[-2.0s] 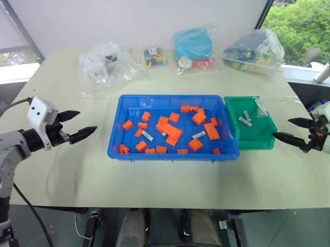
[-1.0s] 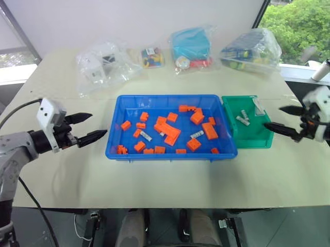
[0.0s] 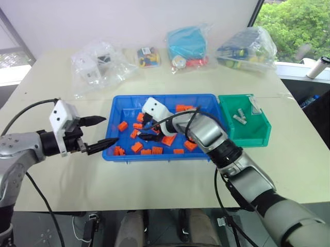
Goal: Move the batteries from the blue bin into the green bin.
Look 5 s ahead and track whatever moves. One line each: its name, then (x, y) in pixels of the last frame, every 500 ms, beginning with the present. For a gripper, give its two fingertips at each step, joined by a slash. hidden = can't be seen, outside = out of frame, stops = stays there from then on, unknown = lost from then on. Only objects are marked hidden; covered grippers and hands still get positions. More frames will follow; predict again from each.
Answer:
grey-white battery: (143, 136) (143, 137) (160, 110) (248, 130) hidden (250, 130) (250, 131) (251, 132) hidden hidden (251, 132)
grey-white battery: hidden hidden (165, 133) (163, 133) (165, 133) (167, 130) (166, 131) (165, 132) (164, 127) stops
long orange brick: (168, 131) (168, 131) (171, 131) (169, 131) (171, 131) (167, 134) (162, 132) (156, 131) (156, 131) (153, 132) (150, 133)
long orange brick: (170, 137) (171, 138) (172, 138) (170, 138) (172, 138) (172, 138) (172, 141) (173, 144) stops
small orange brick: (156, 128) hidden (158, 129) (156, 129) (158, 129) (158, 129) (154, 126) (149, 123) stops
left gripper: (107, 119)/(119, 138) (108, 116)/(121, 137) (116, 116)/(127, 137) (124, 113)/(136, 133) (125, 113)/(137, 133) (123, 113)/(135, 133) (123, 111)/(135, 131) (123, 109)/(135, 129) stops
right gripper: (142, 125)/(138, 135) (140, 134)/(141, 140) (159, 109)/(156, 113) (249, 102)/(237, 112) (183, 109)/(173, 121) (171, 128)/(163, 137) (164, 126)/(158, 132) (156, 122)/(153, 126) (163, 120)/(160, 125) (168, 121)/(164, 130) (169, 128)/(160, 134)

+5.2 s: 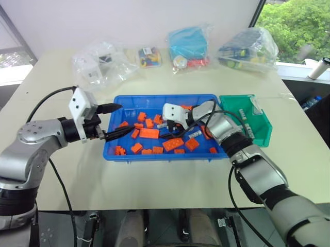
grey-white battery: (163, 125) (166, 128) (168, 127) (169, 126) (170, 127) (197, 110) (231, 105) hidden hidden hidden hidden
grey-white battery: (194, 134) (194, 134) (194, 134) (194, 134) (194, 134) (196, 134) (196, 134) (196, 134) (196, 134) (208, 128) (228, 118)
left gripper: (123, 106)/(136, 127) (123, 104)/(135, 125) (123, 103)/(135, 124) (123, 102)/(135, 122) (122, 102)/(135, 122) (129, 107)/(140, 130) (142, 112)/(149, 137) (150, 113)/(155, 139) (148, 116)/(154, 142) stops
right gripper: (170, 130)/(159, 136) (171, 126)/(163, 133) (172, 122)/(167, 132) (174, 117)/(171, 131) (171, 122)/(170, 130) (197, 108)/(196, 113) (237, 102)/(231, 107) (225, 107)/(219, 119) (209, 120)/(200, 131) (221, 124)/(211, 130) (236, 114)/(228, 120)

